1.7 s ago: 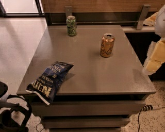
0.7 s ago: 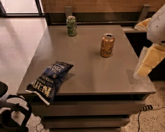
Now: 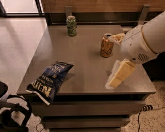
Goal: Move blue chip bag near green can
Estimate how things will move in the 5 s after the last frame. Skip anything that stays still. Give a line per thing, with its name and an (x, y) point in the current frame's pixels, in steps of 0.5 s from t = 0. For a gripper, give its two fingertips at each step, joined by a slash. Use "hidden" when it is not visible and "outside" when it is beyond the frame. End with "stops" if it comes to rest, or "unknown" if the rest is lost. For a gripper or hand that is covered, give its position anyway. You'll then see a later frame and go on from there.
blue chip bag: (50, 81) (50, 81) (50, 81) (50, 81) (50, 81) (50, 81) (50, 81) (48, 80) (47, 78) (46, 78) (49, 75)
robot gripper: (109, 87)/(109, 38) (90, 87)/(95, 41) (72, 86)/(82, 43) (67, 86)/(75, 44) (59, 86)/(66, 46) (54, 89)/(60, 50) (49, 94)/(54, 55) (44, 94)/(48, 64) (43, 88)/(46, 75) (43, 87)/(45, 77) (45, 83)/(48, 74)

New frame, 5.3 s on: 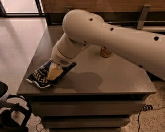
blue chip bag: (51, 72) (57, 61) (62, 54) (68, 50) (73, 45) (75, 38) (77, 33) (79, 34) (82, 35) (83, 34) (86, 32)
robot gripper: (48, 79)/(50, 71) (54, 68)/(56, 60) (60, 61)/(62, 53) (65, 55)/(67, 48) (70, 50)/(72, 44) (72, 43)/(74, 37) (74, 38)/(76, 32) (76, 39)/(78, 33) (78, 39)/(80, 34) (80, 39)/(81, 33) (83, 36)/(84, 31)

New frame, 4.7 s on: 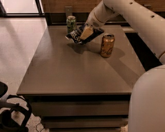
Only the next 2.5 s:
blue chip bag: (85, 34) (87, 31) (90, 29) (93, 28) stops
robot gripper: (81, 39)/(82, 33) (84, 35)/(85, 30) (87, 33)/(88, 28) (89, 32)/(90, 27) stops

